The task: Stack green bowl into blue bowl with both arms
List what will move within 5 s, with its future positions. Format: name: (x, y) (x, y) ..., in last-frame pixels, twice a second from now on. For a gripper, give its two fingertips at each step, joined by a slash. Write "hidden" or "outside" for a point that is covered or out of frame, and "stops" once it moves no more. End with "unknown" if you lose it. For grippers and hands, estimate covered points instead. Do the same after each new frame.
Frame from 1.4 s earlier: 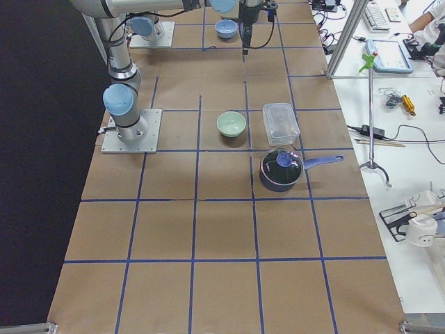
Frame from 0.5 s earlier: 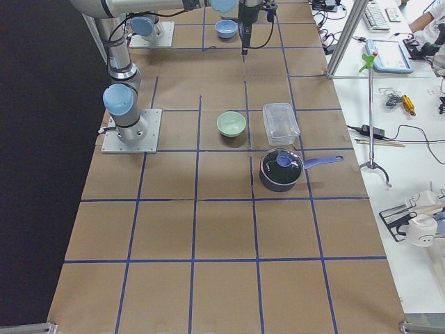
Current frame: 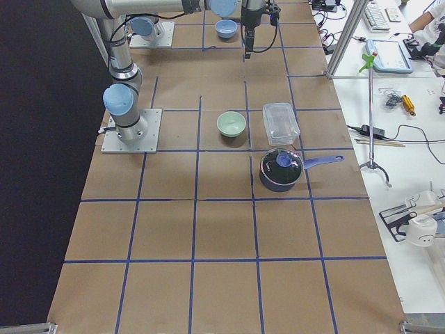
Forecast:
green bowl: (231, 124) (231, 124) (231, 124) (231, 124) (231, 124) (231, 124) (231, 124) (231, 125) (232, 125) (236, 114) (241, 102)
blue bowl: (226, 29) hidden hidden hidden hidden (227, 29) (232, 31) (237, 32) (243, 34) (245, 48) (247, 63)
left gripper: (248, 59)/(247, 56) (245, 75)/(245, 72) (243, 91)/(243, 88) (241, 107)/(241, 104) (235, 122)/(235, 118) (229, 134)/(229, 130) (228, 135)/(228, 132) (228, 136)/(228, 133) (227, 136)/(227, 134) (234, 125)/(234, 123) (242, 114)/(242, 112)
right gripper: outside outside outside (228, 24)/(228, 20) (228, 30)/(228, 27) (229, 37)/(229, 34) (234, 39)/(234, 36) (239, 40)/(239, 38) (243, 42)/(243, 40) (245, 55)/(245, 53) (247, 69)/(247, 67)

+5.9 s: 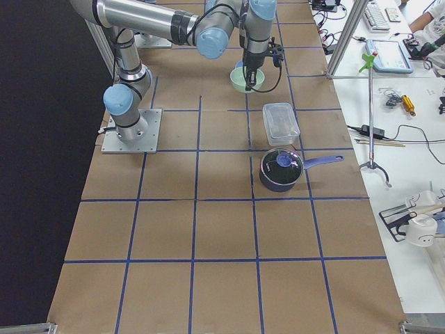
green bowl: (247, 79) (248, 77) (248, 62) (249, 51) (248, 57) (247, 62) (247, 68) stops
left gripper: (249, 90)/(249, 88) (249, 88)/(249, 86) (248, 72)/(248, 70) (247, 60)/(247, 58) (246, 63)/(246, 62) (245, 67)/(246, 65) (244, 70)/(246, 68) (247, 66)/(248, 64) (243, 63)/(245, 61) (240, 60)/(241, 58) (239, 60)/(240, 57)
right gripper: (248, 69)/(248, 65) (248, 55)/(248, 51) outside outside outside outside outside outside outside outside outside

